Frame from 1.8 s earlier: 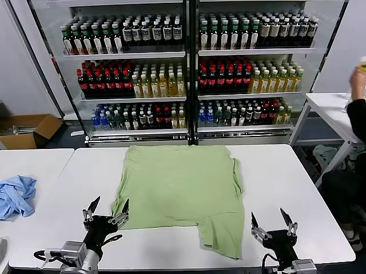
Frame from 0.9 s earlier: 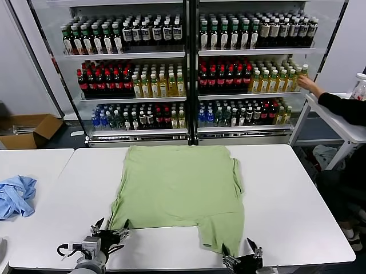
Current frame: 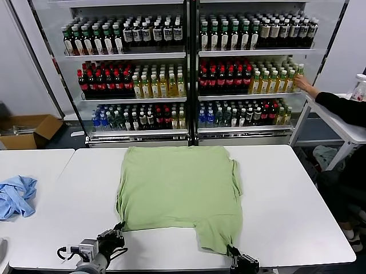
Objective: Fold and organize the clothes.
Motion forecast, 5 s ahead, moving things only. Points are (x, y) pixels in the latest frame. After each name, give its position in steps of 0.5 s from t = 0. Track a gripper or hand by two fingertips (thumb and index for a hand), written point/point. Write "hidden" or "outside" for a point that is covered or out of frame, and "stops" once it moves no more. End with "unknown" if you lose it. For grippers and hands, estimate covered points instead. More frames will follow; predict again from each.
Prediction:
green shirt: (182, 192) (181, 190) (182, 180) (182, 177) (182, 177) (181, 177) (180, 179) (181, 186) (184, 199) (185, 204) (185, 204)
human hand: (301, 77)/(295, 78) (301, 81)/(296, 82) (329, 104)/(327, 100) outside outside outside outside outside outside outside outside
robot's left gripper: (122, 224)/(123, 224) (114, 207)/(116, 207) (121, 190)/(122, 191) (129, 182)/(131, 182) (121, 183)/(132, 183) (109, 192)/(129, 192) (114, 200)/(124, 200) (117, 208)/(119, 208) (112, 223)/(114, 223) (100, 208)/(117, 210) (110, 182)/(131, 184)
robot's right gripper: (234, 249)/(232, 249) (250, 219)/(248, 219) (250, 189)/(248, 190) (243, 179)/(242, 180) (240, 190)/(229, 194) (244, 200)/(225, 206) (237, 207)/(229, 210) (240, 224)/(239, 225) (254, 240)/(249, 242) (264, 208)/(245, 215) (255, 173)/(235, 177)

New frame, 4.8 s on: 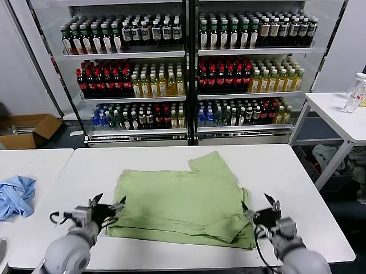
green shirt: (185, 204) (185, 204) (185, 204) (184, 203) (184, 203) (184, 203) (181, 207) (181, 213) (182, 215) (182, 215) (177, 214)
robot's left gripper: (104, 191)/(126, 193) (116, 172)/(135, 174) (118, 169)/(134, 171) (126, 174)/(131, 174) (129, 173)/(130, 173) (127, 169)/(128, 169) (121, 175)/(122, 175) (120, 192)/(122, 193) (110, 201)/(126, 203) (107, 208)/(125, 208) (112, 208)/(117, 208)
robot's right gripper: (262, 186)/(240, 191) (244, 161)/(225, 163) (230, 159)/(214, 160) (218, 164)/(212, 164) (215, 160)/(214, 160) (224, 155)/(223, 155) (235, 175)/(233, 175) (239, 202)/(235, 202) (250, 211)/(233, 213) (256, 215)/(233, 218) (258, 215)/(235, 218)

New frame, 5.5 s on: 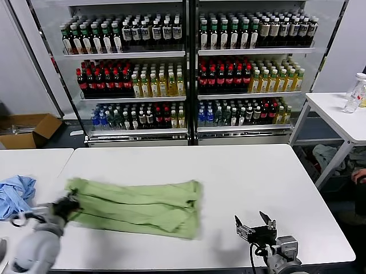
green shirt: (136, 208) (135, 206) (145, 207) (148, 208) (148, 208) (150, 208) (153, 208) (121, 201) (80, 187) (124, 194) (167, 197)
human hand: (357, 179)/(352, 178) (360, 172)/(356, 169) (360, 171)/(356, 168) (360, 171)/(356, 168) (360, 172)/(356, 170) (361, 172)/(357, 169) (363, 172)/(360, 169) (361, 172)/(358, 169) (363, 172)/(360, 169) (360, 172)/(356, 170) (359, 170)/(355, 168)
robot's left gripper: (73, 188)/(75, 188) (100, 170)/(101, 170) (153, 186)/(156, 185) (141, 186)/(154, 182) (114, 195)/(133, 193) (122, 203)/(134, 202) (128, 201)/(130, 201) (95, 184)/(96, 183) (73, 159)/(74, 159) (155, 182)/(156, 182) (195, 172)/(202, 174)
robot's right gripper: (259, 213)/(235, 216) (261, 214)/(237, 218) (260, 214)/(237, 217) (259, 214)/(235, 216) (260, 213)/(236, 216) (262, 212)/(238, 215) (264, 211)/(240, 214) (263, 210)/(239, 213) (260, 210)/(236, 213) (260, 212)/(236, 214) (257, 206)/(233, 208)

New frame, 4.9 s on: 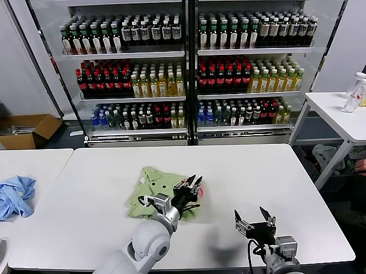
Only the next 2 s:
green shirt: (167, 197) (167, 197) (166, 196) (182, 191) (198, 187)
human hand: (359, 170)/(355, 168) (360, 172)/(356, 169) (361, 171)/(357, 168) (364, 172)/(362, 169) outside
robot's left gripper: (194, 176)/(199, 178) (156, 160)/(173, 160) (112, 164)/(134, 160) (105, 167)/(126, 162) (107, 167)/(128, 163)
robot's right gripper: (260, 208)/(235, 210) (231, 196)/(210, 195) (200, 190)/(190, 189) (214, 181)/(213, 181) (244, 165)/(234, 166)

